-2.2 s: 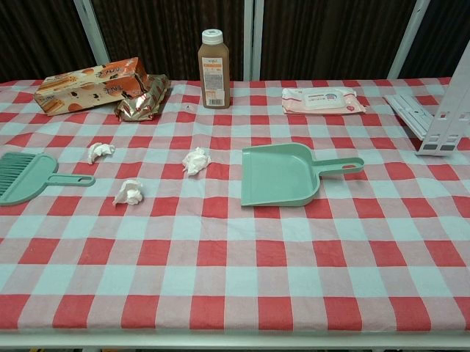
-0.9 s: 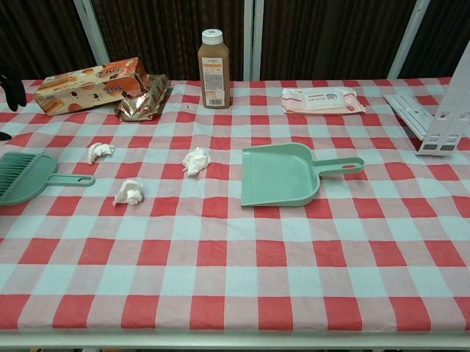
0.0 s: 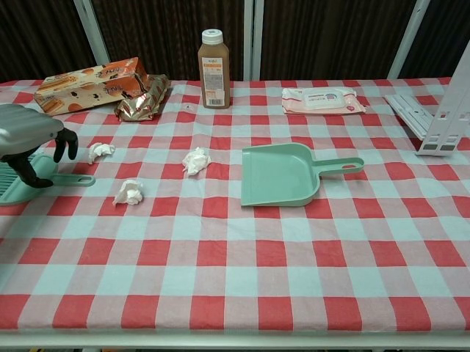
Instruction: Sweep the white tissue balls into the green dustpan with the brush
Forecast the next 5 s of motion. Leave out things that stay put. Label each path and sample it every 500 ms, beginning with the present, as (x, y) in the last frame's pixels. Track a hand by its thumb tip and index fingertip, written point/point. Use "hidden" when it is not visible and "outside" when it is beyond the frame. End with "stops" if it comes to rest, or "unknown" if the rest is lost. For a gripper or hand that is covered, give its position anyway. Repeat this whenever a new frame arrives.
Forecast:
green hand brush: (35, 178) (35, 178) (36, 178) (35, 179) (24, 158) (10, 118) (6, 113) (6, 118) (7, 121) (8, 123) (23, 127)
left robot hand: (51, 183)/(57, 161) (57, 187)/(59, 168) (61, 188)/(60, 173) (63, 183)/(59, 170) (53, 155)/(47, 141) (32, 113)/(28, 98) (25, 110)/(21, 94) (26, 115)/(22, 99) (29, 118)/(25, 102) (30, 119)/(26, 104) (45, 120)/(41, 106)
right robot hand: outside outside outside outside outside outside (374, 161)/(352, 138) (348, 172)/(332, 151) (343, 176)/(329, 156) (336, 175)/(325, 156) (332, 168)/(321, 151)

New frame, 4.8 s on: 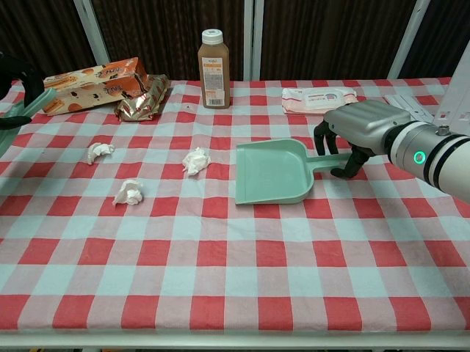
green hand brush: (8, 124) (44, 132) (104, 141) (142, 134) (122, 125) (115, 145) (159, 145) (188, 142) (162, 128) (155, 144) (188, 150)
green dustpan: (282, 170) (281, 165) (269, 169) (260, 173) (252, 173) (249, 170) (247, 170) (248, 171) (255, 175) (247, 178) (238, 178)
white tissue ball: (100, 152) (100, 152) (112, 154) (143, 164) (150, 166) (151, 166) (166, 167) (200, 172) (206, 178) stops
white tissue ball: (128, 193) (128, 193) (128, 193) (130, 194) (128, 195) (132, 195) (152, 198) (182, 202) (176, 197) (180, 198) (187, 197)
white tissue ball: (196, 161) (196, 161) (196, 161) (196, 161) (196, 161) (196, 161) (200, 160) (220, 157) (231, 162) (226, 166) (219, 166)
left robot hand: (30, 120)/(26, 105) (66, 120)/(64, 107) (123, 125)/(123, 112) (156, 114)/(157, 102) (135, 103)/(137, 89) (127, 121)/(126, 109) (172, 118)/(170, 107) (201, 115)/(199, 104) (171, 96)/(168, 85) (165, 115)/(162, 105) (199, 121)/(195, 111)
right robot hand: (332, 172)/(322, 155) (333, 163)/(321, 146) (320, 166)/(308, 150) (310, 170)/(299, 154) (301, 168)/(290, 152) (297, 164)/(286, 149) (295, 164)/(283, 148) (296, 165)/(285, 149) (305, 167)/(292, 152) (297, 169)/(284, 154) (289, 171)/(277, 155)

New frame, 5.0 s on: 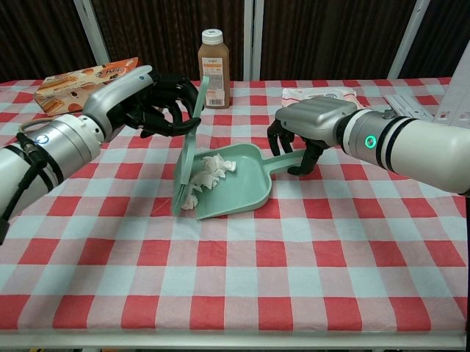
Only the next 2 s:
green hand brush: (188, 150) (220, 142) (223, 126) (152, 109) (90, 141)
green dustpan: (238, 178) (233, 174) (236, 171) (252, 167) (256, 170)
white tissue ball: (204, 180) (226, 173) (235, 174) (250, 171) (255, 174)
white tissue ball: (187, 197) (219, 194) (230, 191) (247, 186) (250, 187)
white tissue ball: (219, 166) (228, 156) (237, 155) (252, 151) (256, 156)
left robot hand: (199, 121)/(195, 111) (231, 111)/(225, 103) (236, 96)/(230, 87) (167, 83)/(163, 72) (118, 133)/(115, 119)
right robot hand: (289, 171)/(277, 155) (282, 167)/(272, 152) (283, 166)/(273, 150) (300, 163)/(289, 147) (320, 162)/(289, 117)

